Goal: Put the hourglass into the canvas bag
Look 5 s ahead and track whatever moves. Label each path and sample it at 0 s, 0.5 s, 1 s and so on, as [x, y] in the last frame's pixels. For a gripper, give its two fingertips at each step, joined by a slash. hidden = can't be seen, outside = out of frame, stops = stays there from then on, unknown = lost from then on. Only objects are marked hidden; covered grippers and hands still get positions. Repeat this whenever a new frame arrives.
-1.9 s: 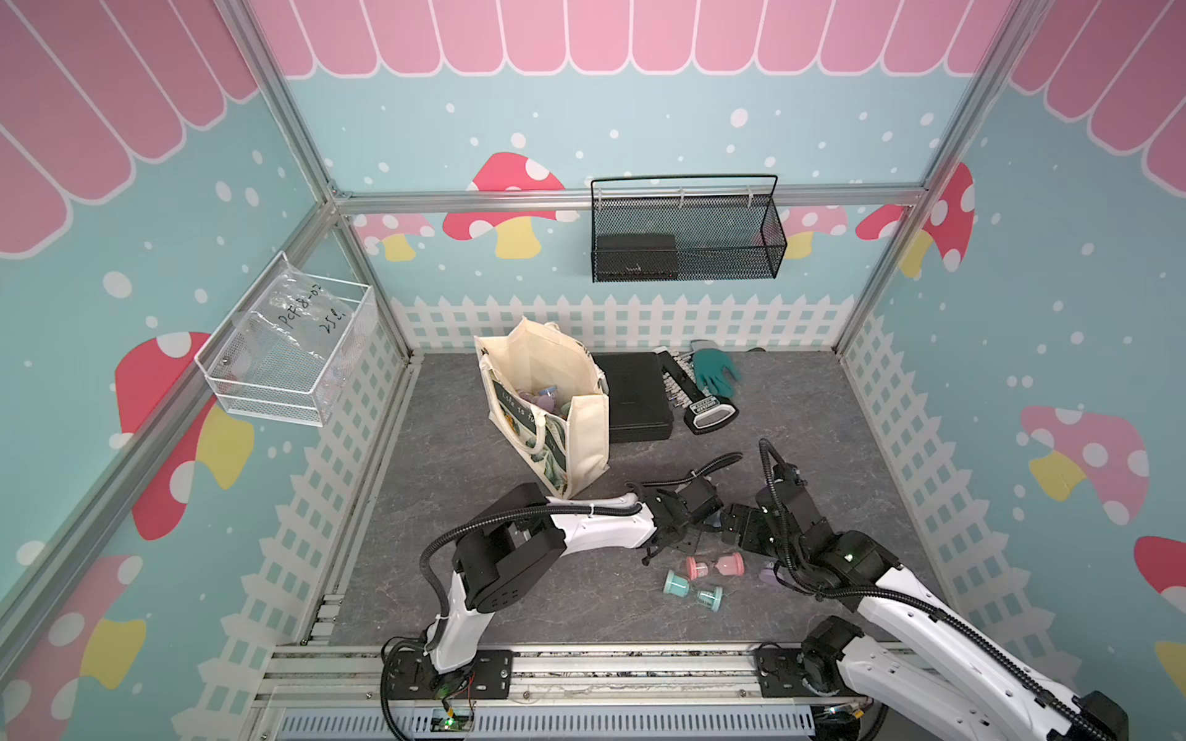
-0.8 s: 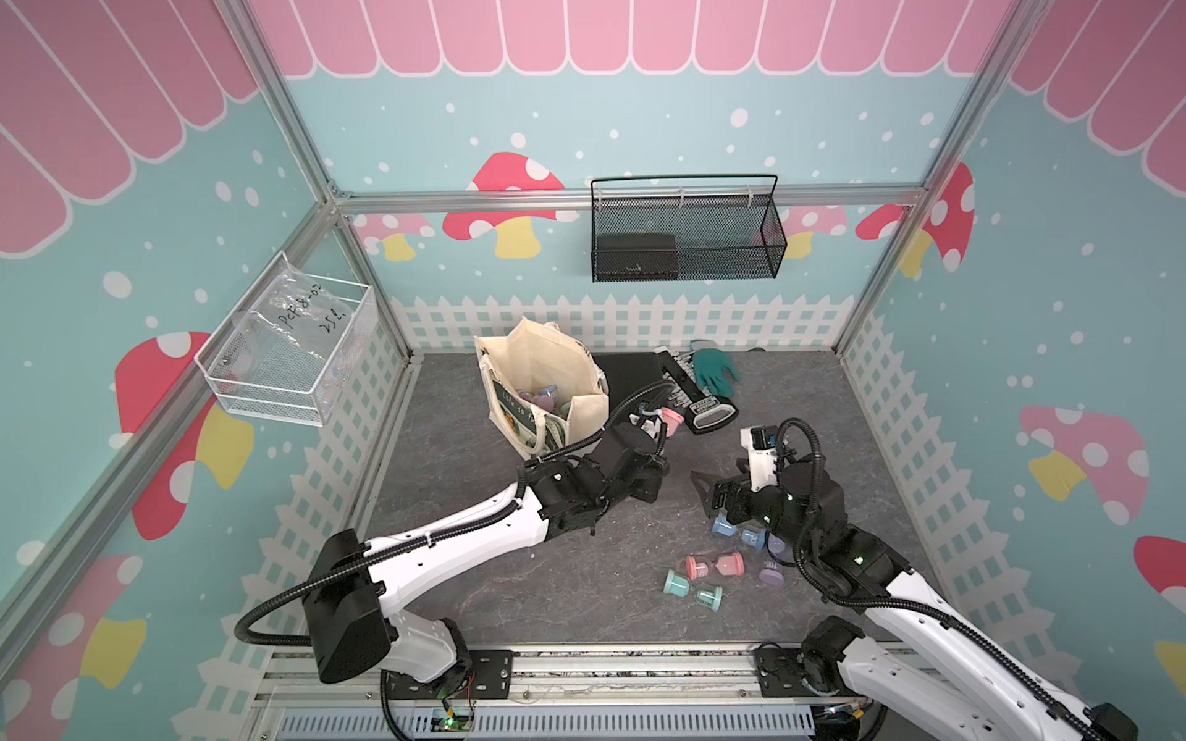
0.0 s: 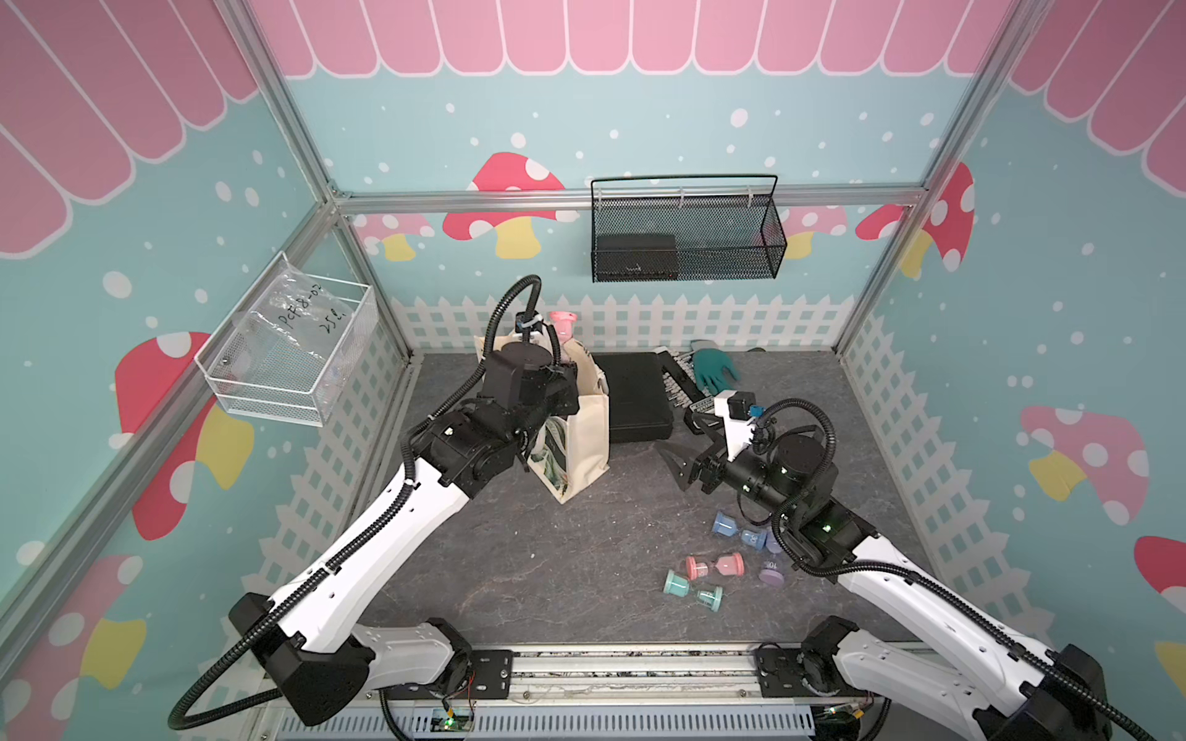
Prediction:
pink hourglass: [561, 335] hidden hidden hidden [556, 406] [559, 400] hidden [560, 398] stops
robot's left gripper: [552, 368]/[574, 367] [534, 362]/[553, 356] [534, 370]/[552, 365] [537, 391]/[555, 387] [534, 391]/[558, 386] [532, 371]/[559, 364] [543, 359]/[576, 356] [605, 411]/[635, 424] [659, 467]/[682, 489] [702, 509]/[717, 540] [727, 506]/[740, 539]
robot's right gripper: [657, 442]/[692, 416] [643, 438]/[675, 410] [639, 436]/[672, 410] [637, 436]/[670, 412] [638, 434]/[673, 411] [644, 432]/[680, 409] [664, 436]/[705, 420] [696, 457]/[744, 450] [729, 486]/[781, 490] [741, 503]/[793, 513] [744, 506]/[797, 517]

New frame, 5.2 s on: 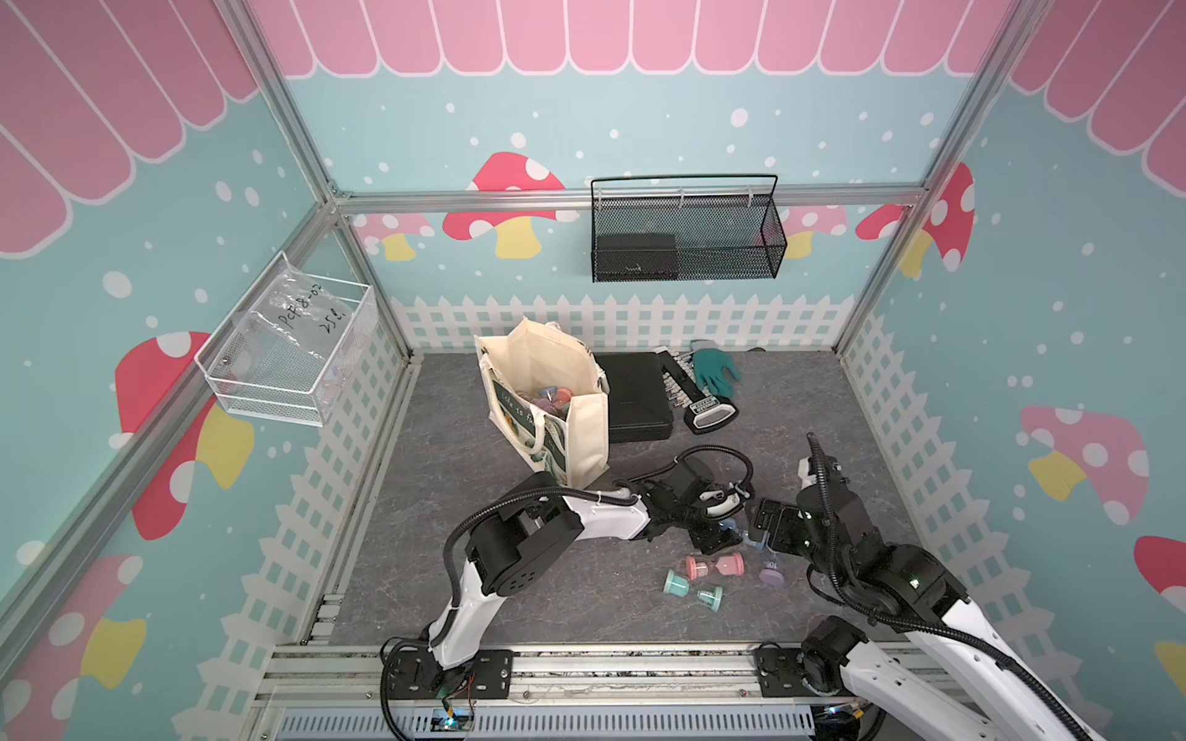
blue hourglass: [743, 534] [747, 533] [742, 527] [719, 499] [700, 450] [648, 403] [595, 361] hidden hidden hidden hidden
robot's left gripper: [728, 510]/[740, 542] [730, 514]/[740, 540] [728, 517]/[736, 537] [708, 489]/[721, 507] [679, 446]/[699, 461] [616, 399]/[641, 410] [552, 369]/[578, 373] [543, 362]/[567, 365] [540, 378]/[562, 381] stops
robot's right gripper: [747, 505]/[799, 516] [745, 506]/[797, 518] [744, 502]/[794, 513] [742, 492]/[792, 501] [726, 469]/[777, 466] [683, 454]/[727, 437] [656, 442]/[694, 420] [647, 437]/[684, 415] stops

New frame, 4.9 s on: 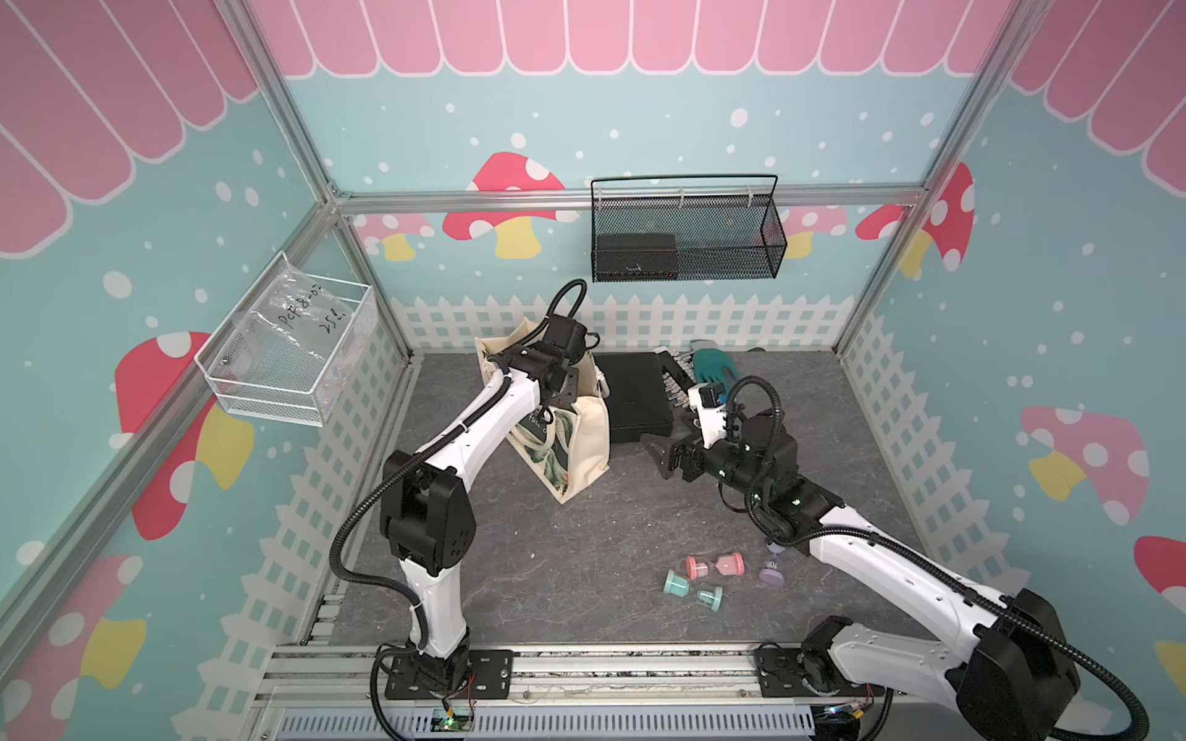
teal hourglass: [693, 591] [693, 591] [693, 591] [693, 591] [693, 591] [693, 591] [693, 591] [694, 590] [697, 587] [693, 583] [683, 565]
robot's left gripper: [539, 385]/[562, 388] [533, 384]/[563, 388] [531, 365]/[565, 369] [545, 369]/[583, 380] [622, 439]/[652, 465] [658, 519]/[677, 552] [669, 564]/[685, 598] [676, 568]/[692, 600] [681, 571]/[693, 595] [677, 572]/[688, 594] [668, 557]/[682, 578]
robot's right gripper: [642, 437]/[679, 417] [644, 435]/[681, 415] [650, 436]/[687, 415] [664, 450]/[704, 433] [693, 471]/[738, 460] [712, 490]/[759, 483] [707, 508]/[753, 500] [708, 511]/[754, 505] [710, 508]/[757, 504] [712, 506]/[758, 502] [710, 494]/[755, 489]

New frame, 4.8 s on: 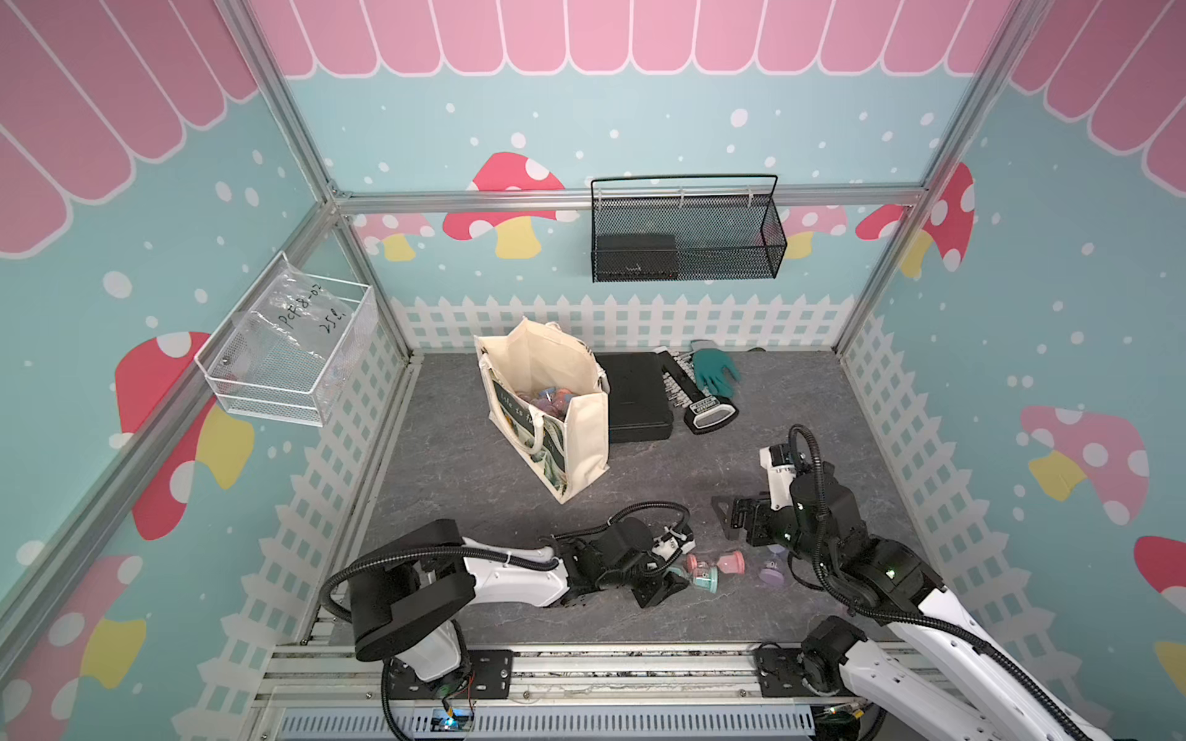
teal hourglass: [689, 576] [673, 548] [628, 473] [599, 415] hidden hidden hidden hidden [549, 402] [549, 402] hidden
robot's left gripper: [673, 563]/[686, 585] [652, 538]/[669, 557] [601, 469]/[624, 483] [559, 409]/[587, 417] [523, 374]/[550, 377] [520, 365]/[544, 367] [521, 388]/[543, 391] [521, 392]/[544, 395] [515, 386]/[545, 388] [518, 362]/[556, 364] [577, 411]/[612, 429]
robot's right gripper: [713, 500]/[759, 496] [702, 481]/[744, 472] [678, 464]/[715, 444] [654, 447]/[684, 420] [636, 442]/[662, 414] [626, 444]/[650, 418] [624, 444]/[647, 418] [627, 440]/[651, 415] [629, 437]/[654, 413] [638, 437]/[664, 414] [657, 451]/[688, 432]

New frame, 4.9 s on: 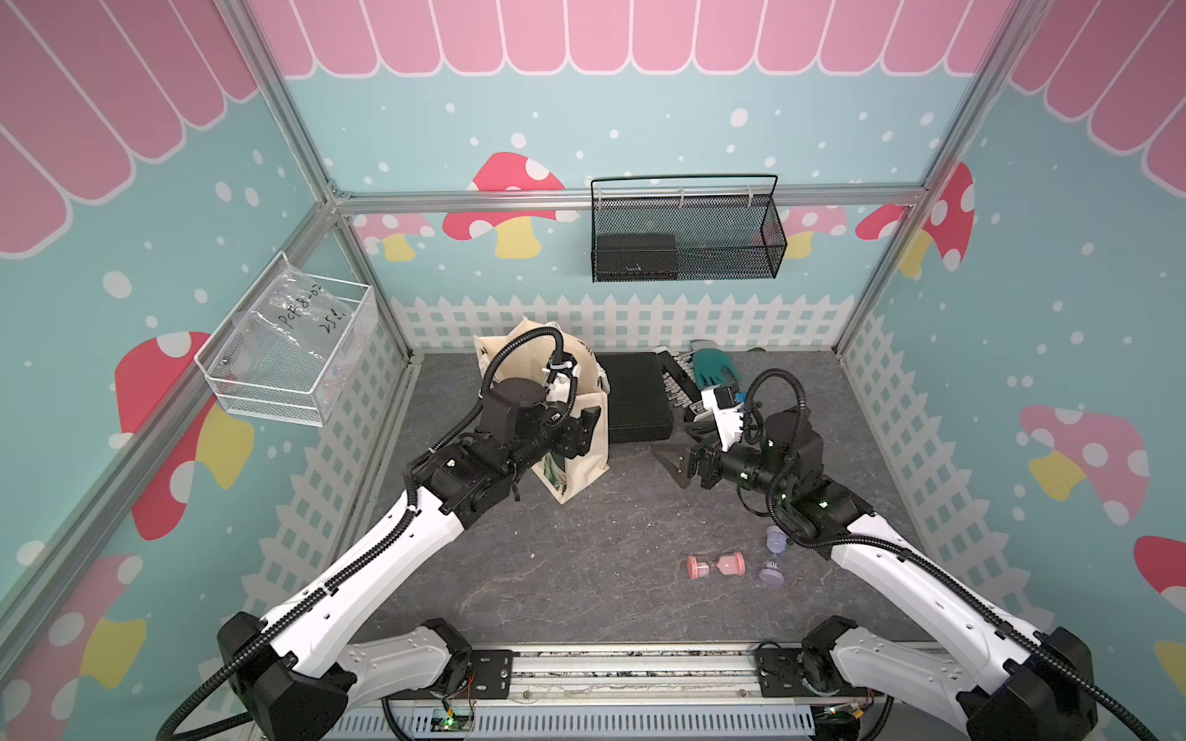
pink hourglass: [715, 565] [715, 565] [715, 565] [715, 565] [715, 565] [715, 561] [709, 553] [695, 525] [662, 470] [598, 409] hidden
robot's left gripper: [563, 397]/[600, 412] [623, 472]/[649, 499] [662, 521]/[681, 554] [684, 551]/[701, 584] [697, 552]/[713, 583] [701, 553]/[712, 574] [698, 551]/[708, 568] [682, 527]/[694, 544] [648, 476]/[665, 491] [579, 421]/[601, 428] [536, 381]/[558, 382]
robot's right gripper: [653, 447]/[683, 428] [678, 467]/[717, 454] [704, 495]/[749, 494] [715, 508]/[762, 511] [718, 511]/[765, 516] [719, 512]/[765, 517] [718, 506]/[763, 510] [717, 485]/[763, 481] [699, 473]/[737, 451] [672, 462]/[698, 426] [648, 447]/[671, 415]

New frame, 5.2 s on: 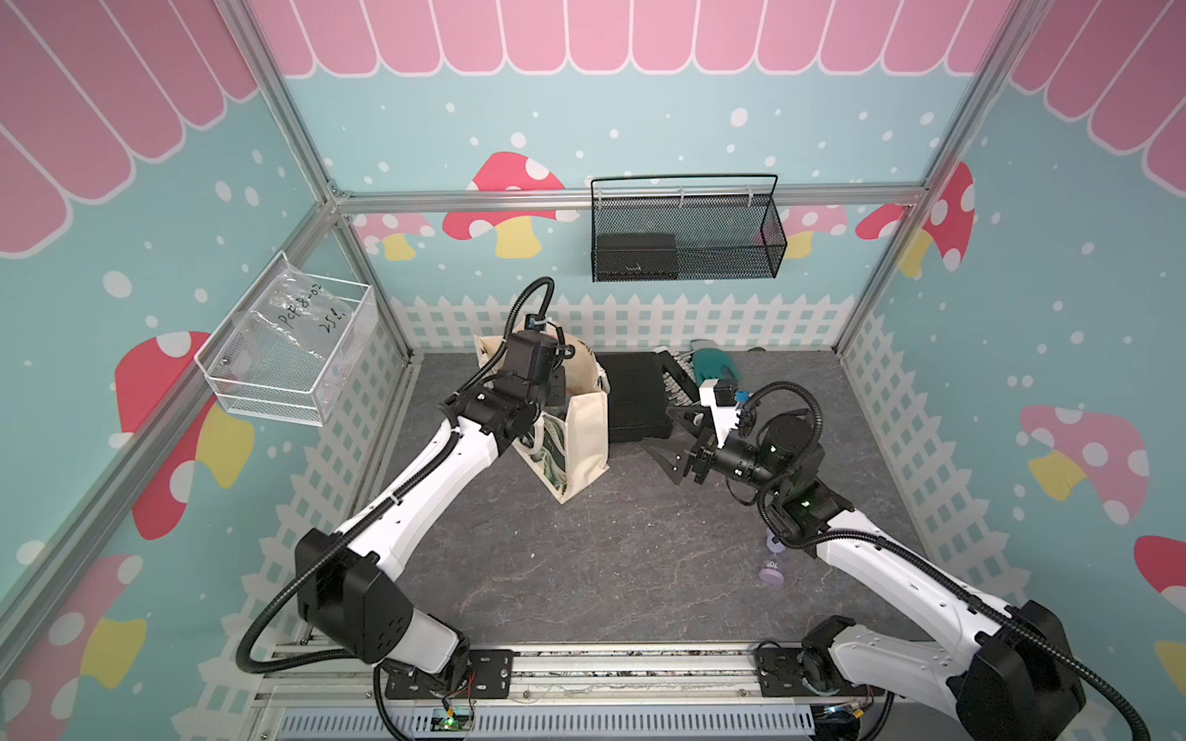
robot's left gripper: [534, 371]/[554, 371] [529, 377]/[547, 375] [529, 389]/[547, 387] [527, 380]/[556, 377] [541, 357]/[583, 354] [586, 408]/[632, 415] [611, 450]/[654, 468] [623, 470]/[664, 489] stops
robot's right gripper: [643, 440]/[666, 411] [639, 435]/[662, 407] [644, 429]/[669, 401] [648, 429]/[677, 406] [670, 426]/[712, 417] [713, 458]/[761, 463] [742, 491]/[787, 507] [750, 509]/[791, 531] [757, 527]/[788, 544] [757, 531]/[780, 542] [747, 517]/[767, 525]

